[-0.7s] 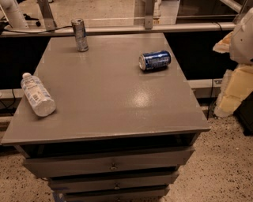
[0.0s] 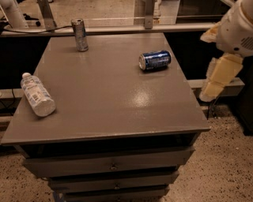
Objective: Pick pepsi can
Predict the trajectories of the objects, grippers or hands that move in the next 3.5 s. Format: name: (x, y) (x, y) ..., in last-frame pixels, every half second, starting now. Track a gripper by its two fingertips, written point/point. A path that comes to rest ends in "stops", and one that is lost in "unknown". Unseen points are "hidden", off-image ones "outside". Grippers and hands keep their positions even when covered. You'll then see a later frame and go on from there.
robot gripper: (203, 99)/(202, 38) (178, 76)/(181, 26) (160, 67)/(166, 27) (149, 67)/(157, 34) (148, 69)/(155, 43) (147, 68)/(153, 47) (146, 68)/(150, 51) (145, 67)/(149, 54)

